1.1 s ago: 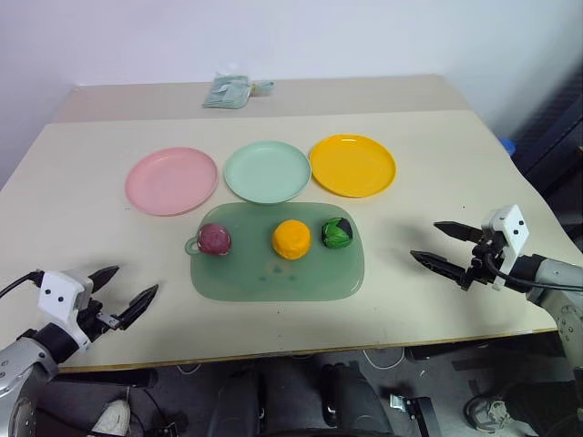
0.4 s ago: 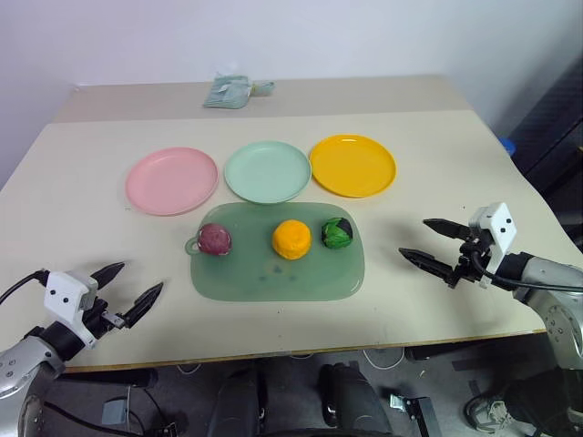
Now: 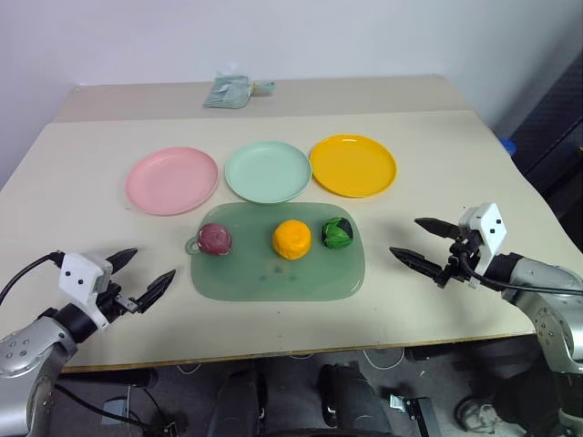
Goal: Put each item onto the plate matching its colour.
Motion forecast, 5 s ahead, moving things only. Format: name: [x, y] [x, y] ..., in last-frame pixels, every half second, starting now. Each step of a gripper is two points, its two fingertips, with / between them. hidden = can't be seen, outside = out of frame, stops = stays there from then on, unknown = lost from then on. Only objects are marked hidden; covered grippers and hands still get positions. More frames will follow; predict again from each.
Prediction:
purple onion: [214, 239] [214, 239] [214, 239] [218, 238] [209, 227] [190, 210] [170, 194] [162, 191] [163, 192] [167, 192] [161, 197]
left gripper: [138, 249]/[176, 269] [186, 225]/[219, 250] [202, 216]/[233, 241] [211, 215]/[242, 239] [203, 206]/[234, 225] [179, 194]/[211, 204] [154, 182]/[187, 184] [138, 175]/[173, 176] [129, 199]/[168, 207] [158, 247]/[195, 270] [200, 259]/[230, 290]
right gripper: [414, 219]/[389, 248] [399, 226]/[375, 257] [378, 232]/[357, 266] [367, 237]/[347, 274] [364, 236]/[343, 273] [362, 233]/[342, 270] [361, 229]/[340, 266] [357, 226]/[336, 262] [334, 222]/[313, 259] [299, 216]/[279, 251] [299, 207]/[280, 236]

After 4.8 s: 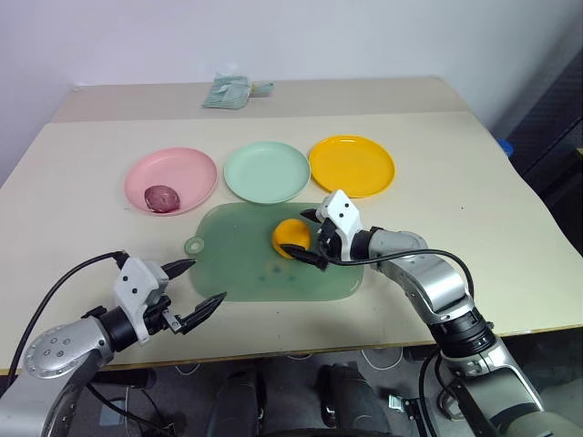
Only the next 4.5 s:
orange fruit: [291, 239] [291, 217] [324, 192] [366, 168] [367, 169] [362, 168] [359, 168] [359, 168] [365, 169] [367, 169]
green cabbage with black patch: hidden [337, 233] [337, 233] [337, 233] [337, 233] [316, 202] [289, 188] [274, 183] [279, 182] [281, 182]
left gripper: [197, 260]/[228, 292] [204, 256]/[235, 288] [213, 247]/[244, 279] [222, 238]/[255, 269] [236, 240]/[266, 274] [219, 232]/[252, 264] [203, 231]/[239, 260] [187, 231]/[226, 258] [161, 233]/[202, 259] [154, 235]/[194, 260]
right gripper: [300, 213]/[279, 245] [297, 197]/[282, 224] [322, 170]/[303, 197] [353, 139]/[328, 168] [341, 201]/[324, 237] [317, 188]/[308, 205] [291, 172]/[278, 185] [296, 155]/[273, 181] [372, 203]/[352, 233] [404, 220]/[384, 251]

